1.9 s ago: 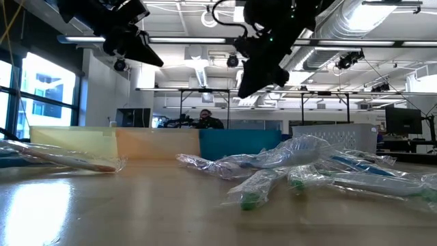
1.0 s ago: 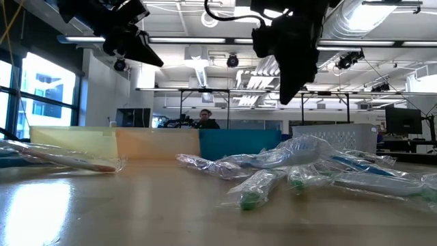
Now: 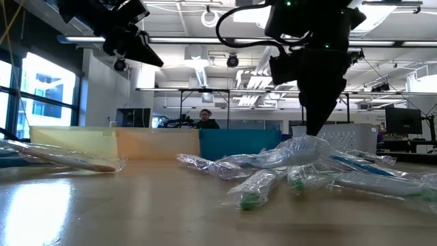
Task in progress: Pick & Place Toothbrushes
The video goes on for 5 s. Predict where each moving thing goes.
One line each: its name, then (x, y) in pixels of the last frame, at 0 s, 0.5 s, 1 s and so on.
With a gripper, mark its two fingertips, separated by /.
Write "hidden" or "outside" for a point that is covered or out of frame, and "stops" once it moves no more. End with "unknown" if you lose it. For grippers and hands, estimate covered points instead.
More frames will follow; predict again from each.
wrapped purple toothbrush: (329, 160) (329, 160) (329, 161) (324, 158) (315, 152) (306, 139) (294, 98) (285, 78) (274, 64) (263, 57) (249, 55)
robot's right gripper: (309, 137)/(310, 140) (315, 152)/(314, 153) (322, 166)/(321, 166) (319, 166)/(319, 166) (319, 165)/(319, 165) (307, 140)/(307, 140) (293, 96)/(294, 96) (288, 75)/(288, 75) (272, 58)/(272, 58) (270, 55)/(270, 55) (256, 40)/(256, 41)

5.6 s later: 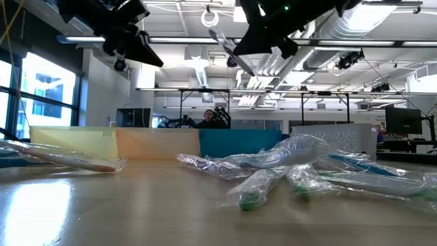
wrapped purple toothbrush: (232, 53) (231, 72) (231, 91) (230, 111) (233, 120) (235, 127) hidden hidden hidden hidden hidden
robot's right gripper: (235, 53)/(235, 53) (229, 73)/(229, 74) (231, 90)/(231, 90) (233, 110)/(233, 110) (235, 120)/(235, 120) (237, 127)/(237, 127) (241, 131)/(241, 131) (244, 133)/(244, 133) (244, 133)/(245, 133) (234, 127)/(241, 129) (231, 99)/(233, 100)

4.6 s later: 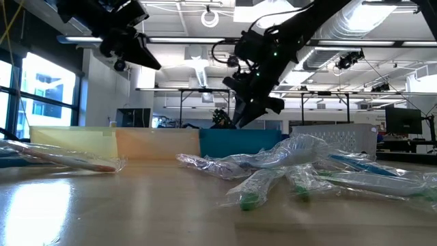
robot's left gripper: (159, 68)/(159, 68) (158, 69)/(158, 69) (158, 68)/(158, 69) (158, 68)/(158, 69) (158, 69)/(158, 69) (158, 69)/(158, 69) (158, 69)/(158, 69) (158, 69)/(158, 69) (158, 69)/(158, 69) (151, 77)/(151, 77) (145, 82)/(145, 82)
robot's right gripper: (234, 123)/(240, 125) (230, 97)/(231, 98) (227, 95)/(227, 95) (227, 95)/(227, 95) (248, 81)/(248, 81) (269, 85)/(269, 85) (277, 90)/(277, 90) (277, 89)/(277, 89) (276, 89)/(276, 89) (266, 75)/(266, 75) (317, 59)/(317, 59)

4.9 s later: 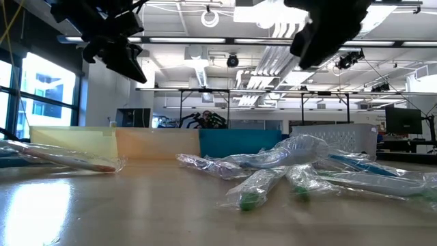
wrapped blue toothbrush: (354, 163) (354, 163) (354, 163) (354, 163) (354, 163) (354, 163) (354, 163) (373, 126) (398, 79) (422, 33) (321, 33)
robot's left gripper: (145, 82)/(145, 82) (145, 82)/(145, 82) (145, 82)/(144, 82) (144, 82)/(144, 82) (144, 82)/(144, 82) (145, 82)/(144, 82) (145, 82)/(144, 82) (144, 82)/(144, 82) (144, 82)/(144, 82) (148, 79)/(148, 79) (164, 59)/(164, 59)
robot's right gripper: (301, 67)/(300, 67) (420, 47)/(410, 56) outside outside outside outside outside outside outside outside (330, 82)/(330, 82)

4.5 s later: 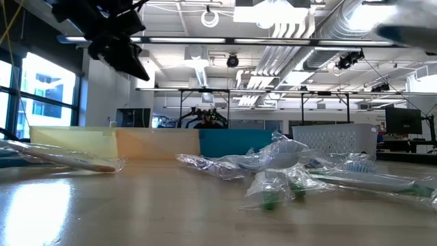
wrapped blue toothbrush: (422, 33) (321, 33) (220, 33) (210, 31) (206, 31) (206, 32) (206, 32) (206, 32) (206, 33) (202, 40) (197, 49)
robot's left gripper: (148, 79)/(148, 79) (164, 59)/(164, 59) (172, 37)/(172, 37) (177, 34)/(177, 34) (186, 38)/(186, 37) (194, 22)/(191, 17) (200, 16)/(198, 12) (201, 18)/(199, 15) stops
robot's right gripper: outside (330, 82)/(330, 82) (234, 58)/(233, 58) (212, 51)/(212, 51) (215, 54)/(216, 55) (214, 52)/(214, 52) (214, 53)/(214, 53) (213, 51)/(213, 51) stops

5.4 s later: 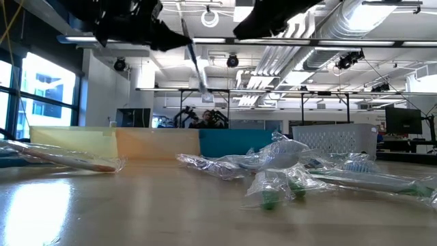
wrapped blue toothbrush: (193, 56) (183, 88) (176, 108) hidden hidden hidden hidden hidden hidden hidden hidden
robot's left gripper: (190, 43)/(190, 43) (177, 77)/(176, 77) (178, 108)/(178, 108) (176, 120)/(177, 118) (181, 113)/(183, 111) (187, 100)/(187, 98) (191, 76)/(189, 75) (181, 62)/(178, 63) (167, 37)/(167, 37) (148, 40)/(147, 40) (134, 35)/(133, 36)
robot's right gripper: (234, 34)/(237, 38) (242, 48)/(245, 52) (242, 50)/(245, 54) stops

